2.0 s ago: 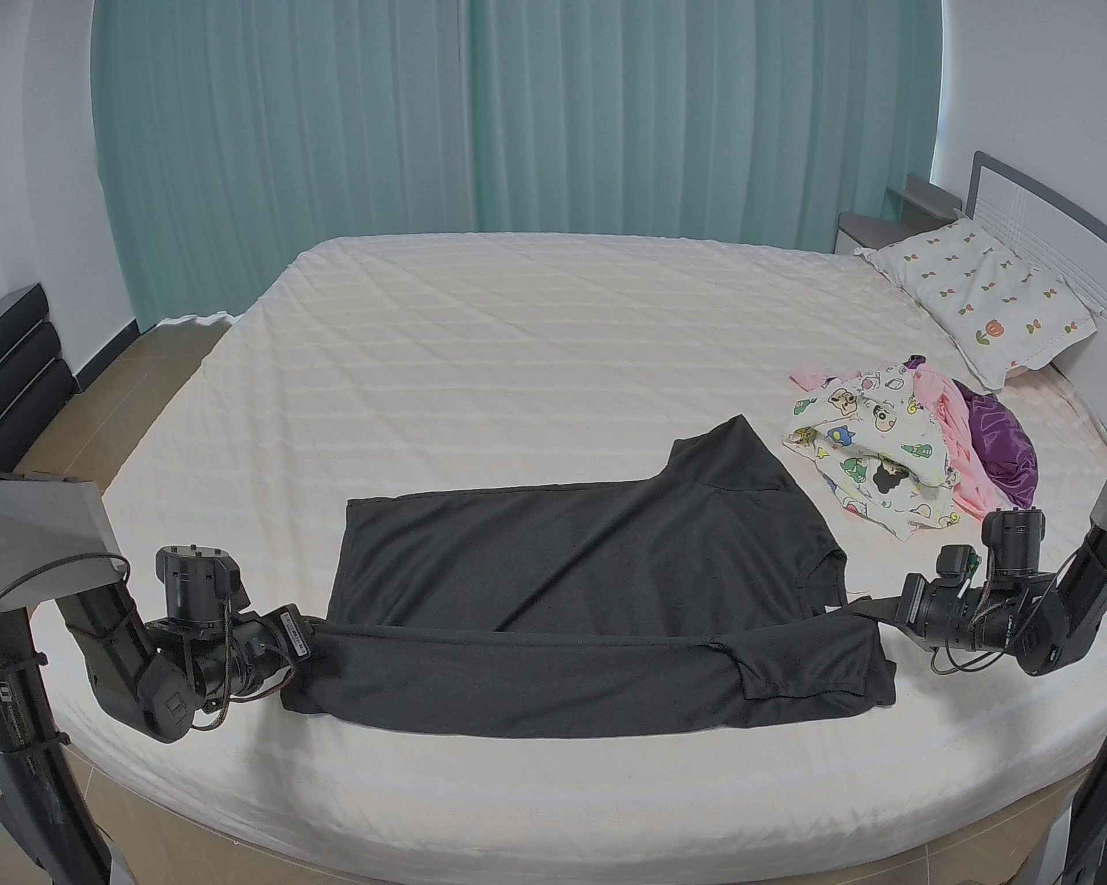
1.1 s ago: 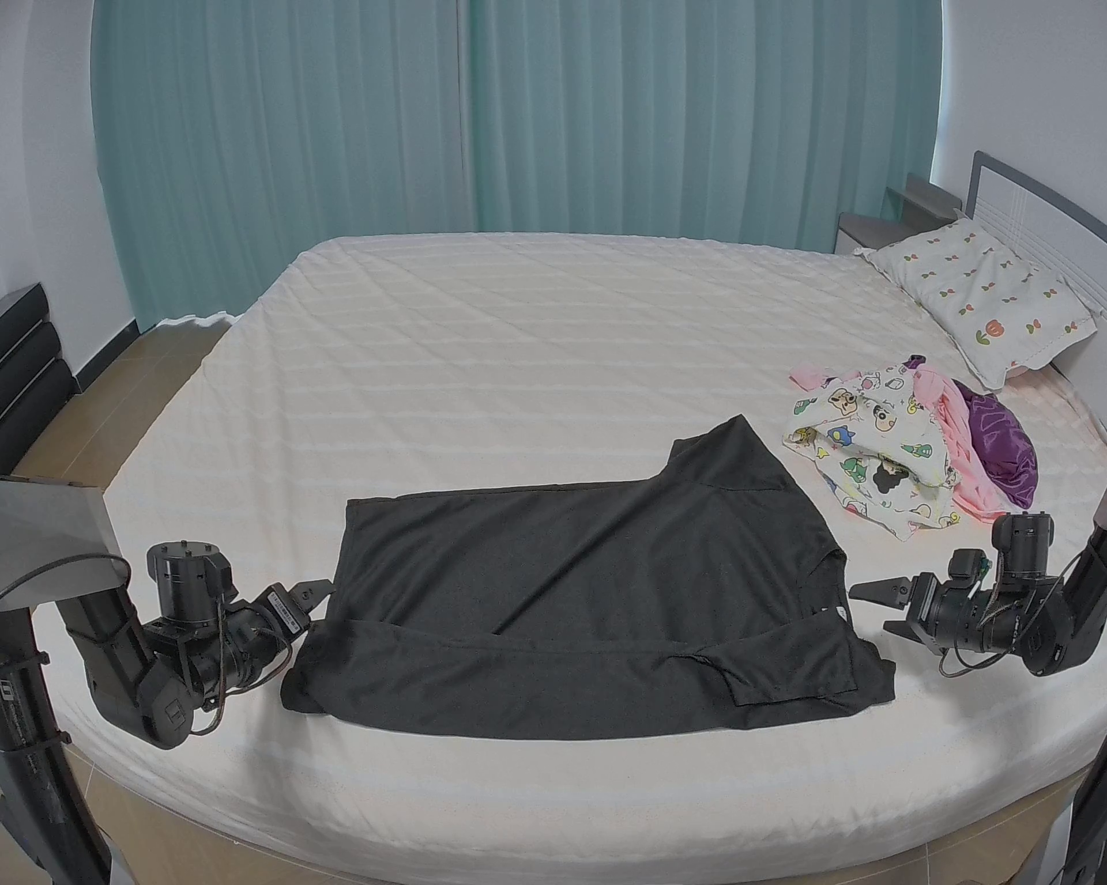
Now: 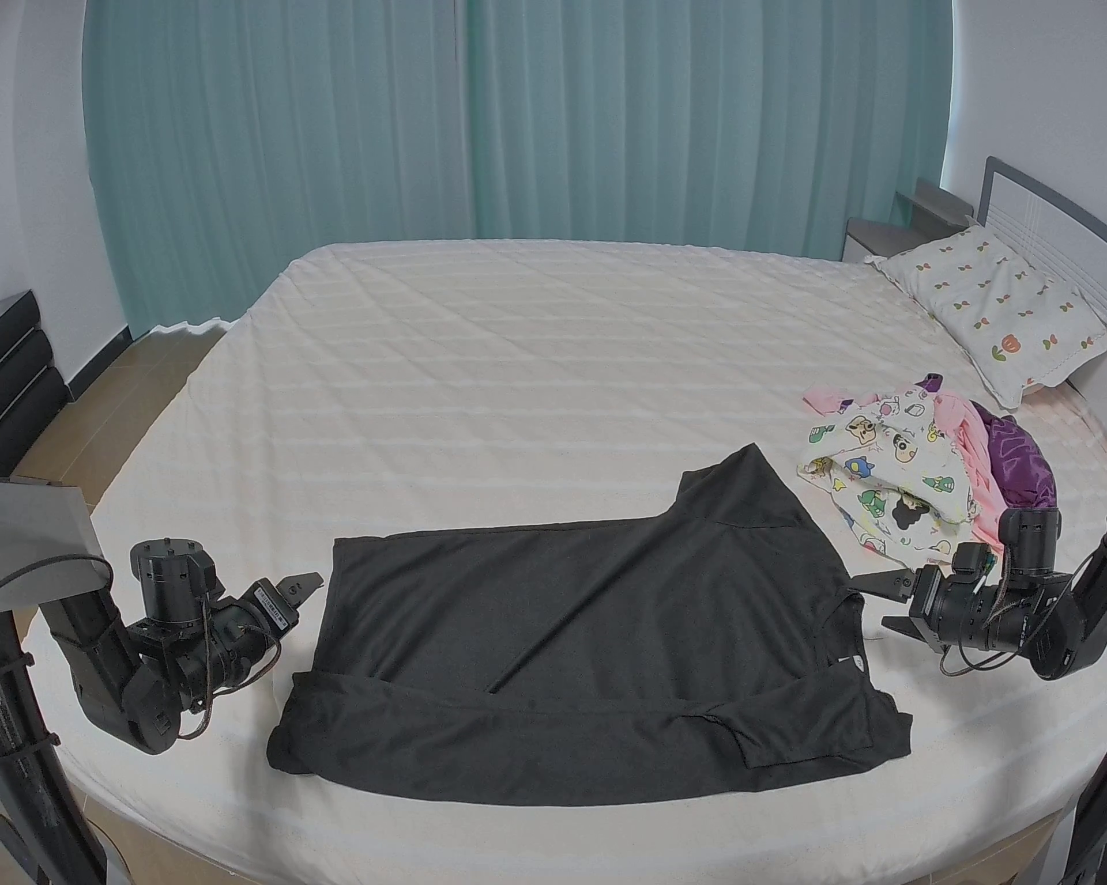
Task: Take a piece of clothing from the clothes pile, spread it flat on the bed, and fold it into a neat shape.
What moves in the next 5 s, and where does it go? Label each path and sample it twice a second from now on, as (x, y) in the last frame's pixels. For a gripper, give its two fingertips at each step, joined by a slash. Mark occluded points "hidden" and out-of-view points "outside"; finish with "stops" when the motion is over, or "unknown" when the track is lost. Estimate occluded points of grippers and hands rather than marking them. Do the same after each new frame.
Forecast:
black T-shirt: (616, 653) (616, 662) (616, 662) (616, 662) (613, 661) (609, 661) (607, 659) (605, 657) (604, 655) (600, 647) (589, 637)
robot's left gripper: (271, 626)/(319, 580) (276, 593)/(326, 547) (304, 553)/(361, 521) (332, 551)/(367, 533) (318, 530)/(322, 528) (329, 517)/(333, 515) (335, 518)/(339, 516) (331, 520)/(335, 518) (330, 519)/(334, 517) (312, 505)/(316, 503) (296, 485)/(300, 483)
robot's right gripper: (855, 578)/(886, 615) (854, 578)/(886, 615) (853, 581)/(884, 618) (853, 580)/(884, 617) (844, 556)/(876, 594) (780, 483)/(824, 518) (740, 475)/(791, 501) (739, 476)/(787, 500) (762, 488)/(768, 491) (796, 457)/(799, 459) (821, 443)/(823, 445)

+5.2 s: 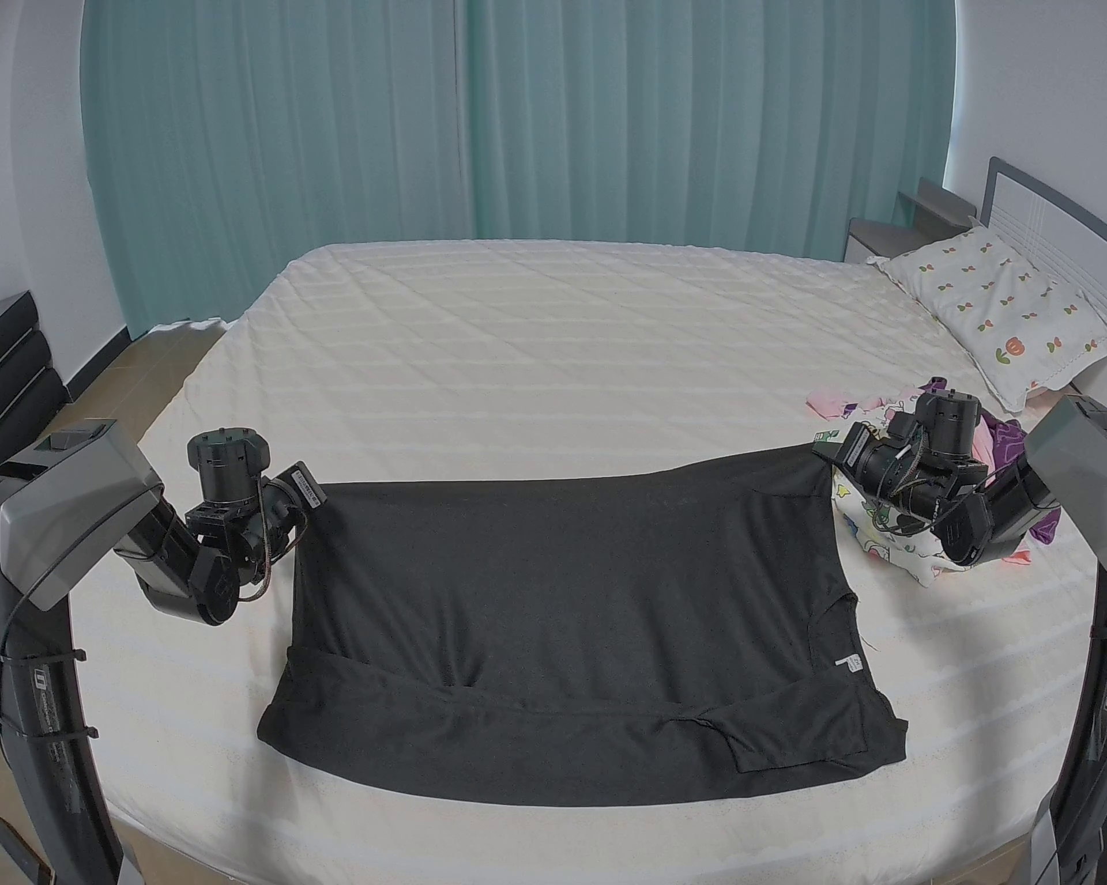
black T-shirt: (585, 633) (583, 646) (583, 679) (584, 692) stops
robot's left gripper: (296, 484)/(300, 481) (288, 508)/(292, 505) (279, 578)/(284, 575) (280, 646)/(308, 635) (250, 637)/(315, 607) (249, 600)/(300, 549) (258, 601)/(310, 550) (259, 596)/(309, 543) (277, 588)/(331, 542) (282, 602)/(339, 567) (298, 611)/(351, 581)
robot's right gripper: (823, 442)/(825, 444) (839, 479)/(841, 481) (858, 566)/(860, 568) (841, 636)/(851, 642) (839, 592)/(872, 626) (801, 581)/(837, 610) (812, 612)/(816, 615) (826, 612)/(834, 619) (833, 601)/(866, 632) (830, 609)/(862, 639) (826, 614)/(858, 643)

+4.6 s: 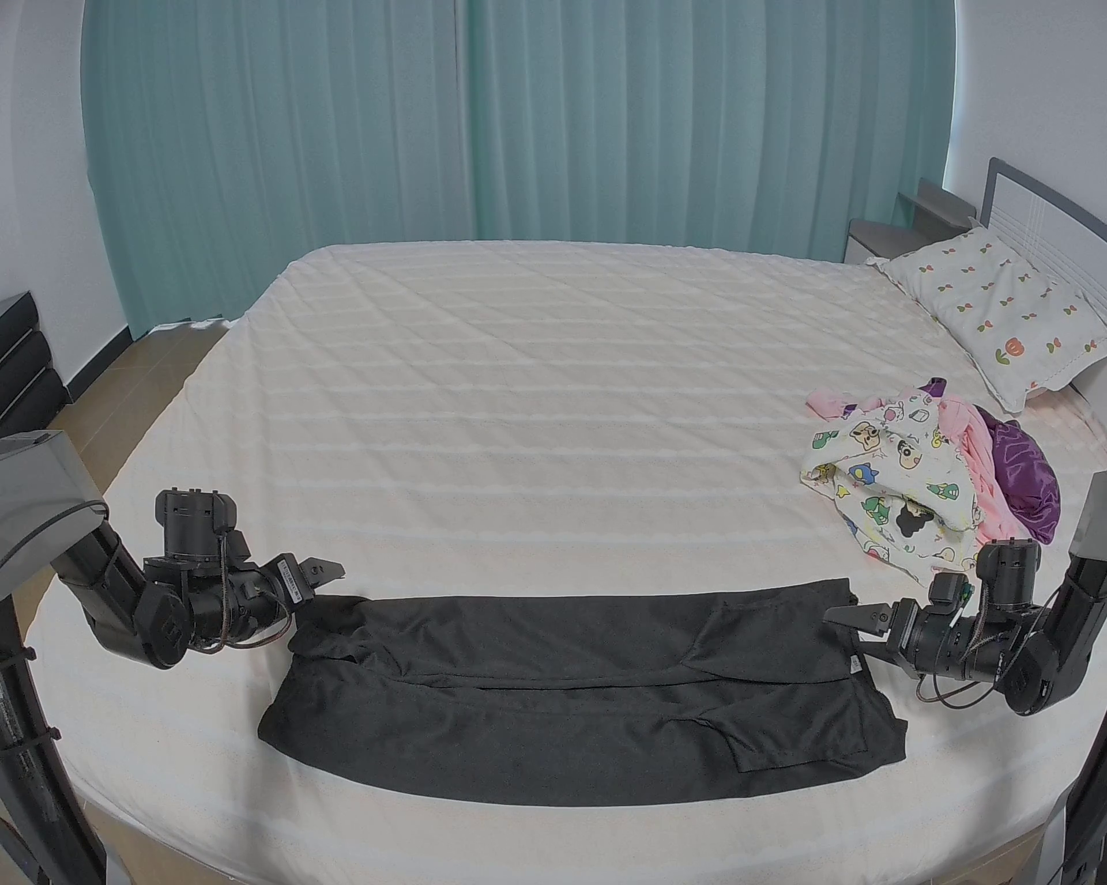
robot's left gripper: (285, 606)/(343, 572) (306, 603)/(342, 583) (321, 582)/(324, 580) (316, 571)/(319, 568) (312, 568)/(315, 566) (293, 587)/(331, 553) (283, 622)/(335, 578) (280, 631)/(336, 588) (303, 609)/(306, 607) (308, 571)/(311, 568) (312, 567)/(315, 564)
robot's right gripper: (830, 610)/(861, 640) (826, 614)/(858, 644) (824, 614)/(855, 644) (827, 604)/(858, 636) (829, 600)/(859, 632) (829, 601)/(859, 633) (830, 601)/(860, 633) (829, 601)/(860, 633) (826, 601)/(857, 635) (800, 618)/(846, 658) (799, 613)/(849, 654)

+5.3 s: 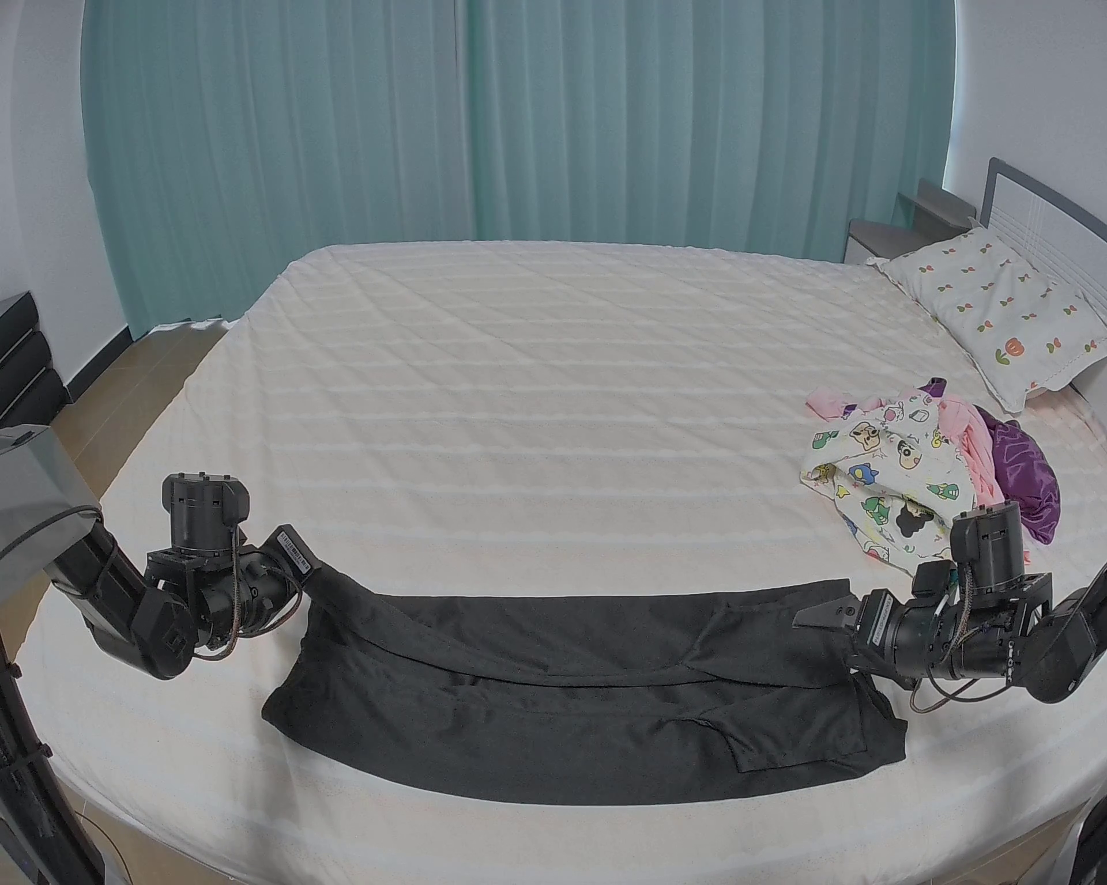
robot's left gripper: (312, 566)/(315, 563) (312, 567)/(315, 564) (312, 566)/(315, 563) (312, 566)/(315, 563) (311, 565)/(314, 561) (295, 503)/(298, 499) (300, 538)/(303, 535) (301, 587)/(305, 585) (302, 616)/(306, 614) (297, 621)/(301, 620) (297, 636)/(301, 635)
robot's right gripper: (799, 614)/(850, 655) (768, 656)/(825, 691) (758, 650)/(813, 694) (770, 642)/(809, 674) (793, 645)/(796, 648) (818, 522)/(820, 525) (824, 571)/(826, 574) (815, 615)/(817, 617) (813, 640)/(816, 642) (817, 644)/(819, 645) (816, 666)/(819, 668)

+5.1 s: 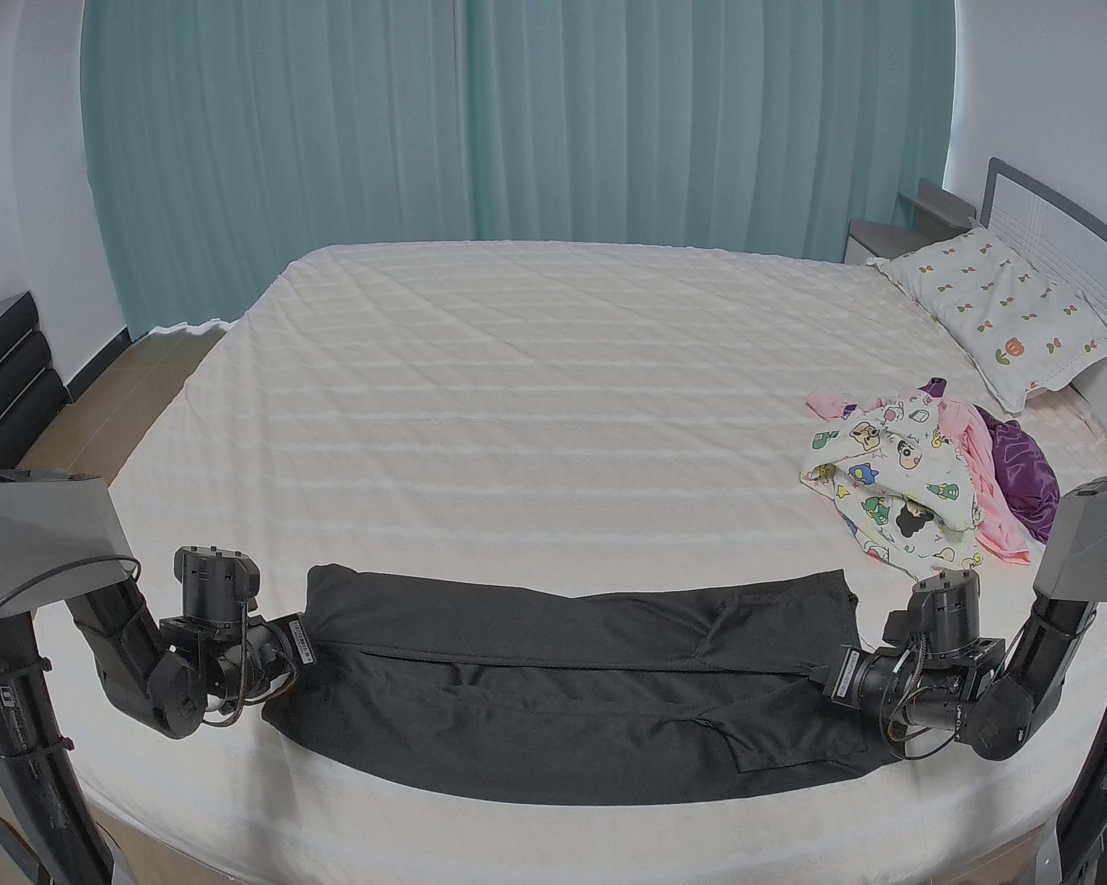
black T-shirt: (581, 684) (581, 684) (581, 684) (581, 684) (581, 684) (581, 684) (581, 683) (583, 648) (585, 617) stops
robot's left gripper: (296, 635)/(300, 634) (272, 648)/(324, 635) (245, 618)/(311, 594) (255, 601)/(311, 557) (257, 598)/(313, 553) (258, 603)/(314, 560) (261, 602)/(318, 559) (251, 653)/(309, 610) (266, 646)/(318, 593) (290, 652)/(340, 599) (304, 643)/(307, 641)
robot's right gripper: (816, 668)/(819, 669) (793, 660)/(837, 675) (823, 590)/(874, 622) (810, 571)/(853, 613) (802, 589)/(832, 617) (823, 585)/(826, 588) (829, 544)/(865, 589) (851, 568)/(887, 616) (847, 581)/(883, 627) stops

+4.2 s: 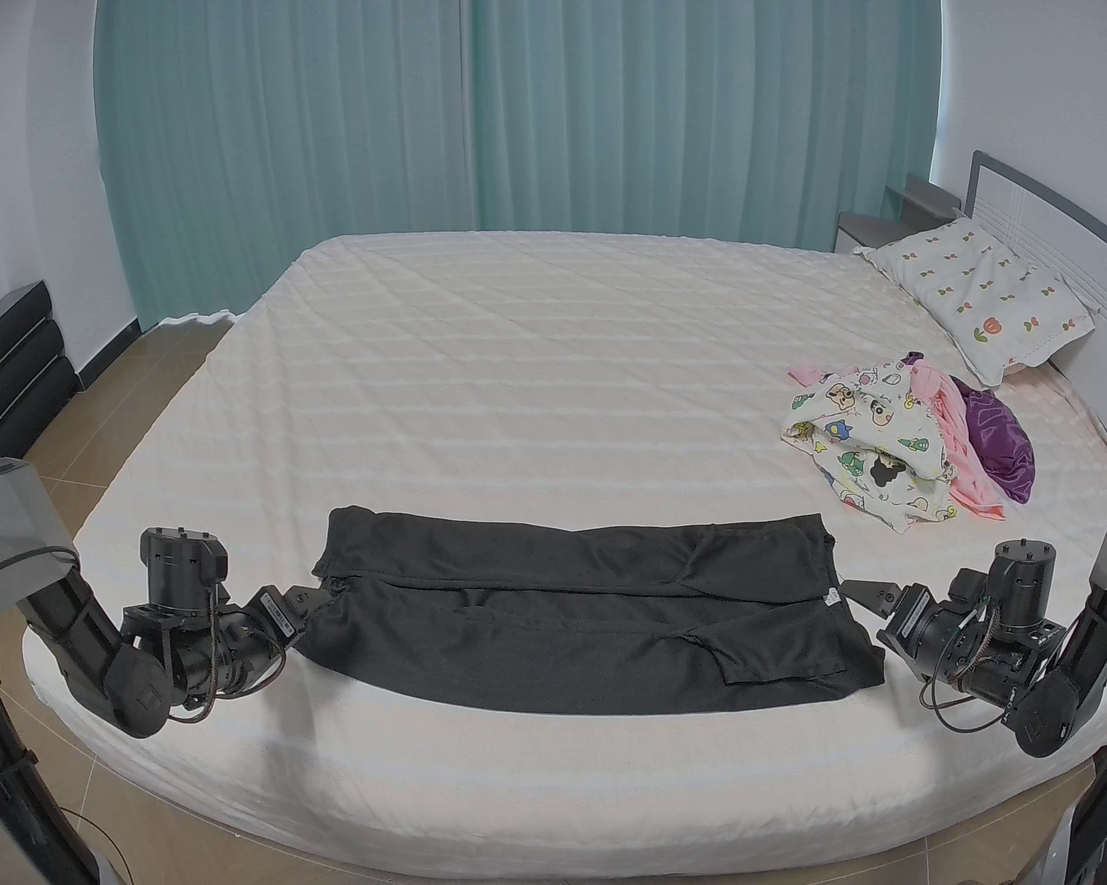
robot's left gripper: (276, 650)/(328, 598) (299, 644)/(330, 611) (295, 655)/(298, 653) (280, 665)/(300, 652) (253, 624)/(313, 581) (293, 575)/(356, 548) (287, 590)/(351, 556) (264, 574)/(338, 536) (252, 578)/(328, 541) (268, 533)/(344, 507) (293, 545)/(362, 529)
robot's right gripper: (846, 582)/(881, 629) (845, 586)/(880, 632) (845, 592)/(881, 638) (845, 597)/(881, 642) (847, 594)/(884, 639) (846, 599)/(883, 643) (841, 614)/(878, 658) (836, 619)/(871, 660) (825, 638)/(863, 676) stops

